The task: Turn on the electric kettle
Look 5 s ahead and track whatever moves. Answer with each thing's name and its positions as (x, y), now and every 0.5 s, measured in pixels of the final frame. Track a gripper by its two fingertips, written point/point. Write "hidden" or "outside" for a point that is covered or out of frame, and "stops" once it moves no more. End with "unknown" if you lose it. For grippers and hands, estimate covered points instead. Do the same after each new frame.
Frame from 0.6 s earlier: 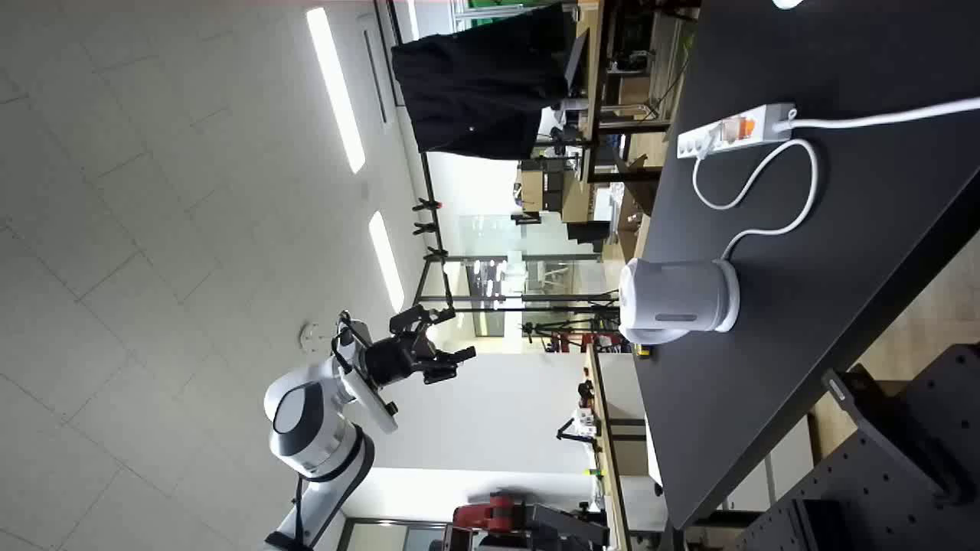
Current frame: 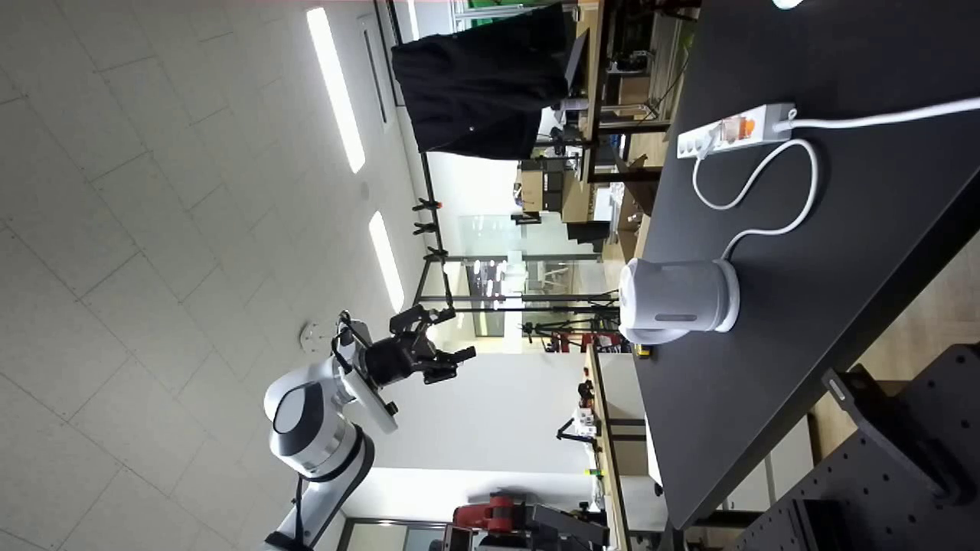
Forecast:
black robot gripper: (455, 312)/(475, 350) (491, 312)/(506, 343) (528, 312)/(536, 336) (539, 315)/(545, 331) (547, 318)/(550, 327) (559, 323)/(560, 328) (575, 330)/(575, 334) (592, 333)/(592, 337) (606, 331)/(606, 335) (615, 328)/(615, 333) (620, 326)/(620, 331)

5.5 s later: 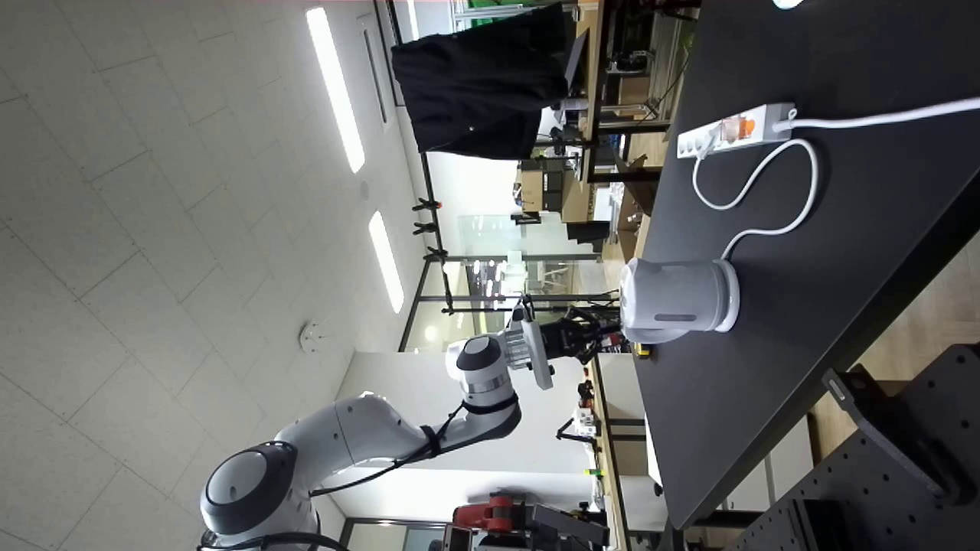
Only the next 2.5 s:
black robot gripper: (623, 324)/(623, 329) (624, 319)/(624, 324) (607, 318)/(607, 325) (591, 315)/(592, 329) (579, 308)/(582, 334) (568, 302)/(572, 340)

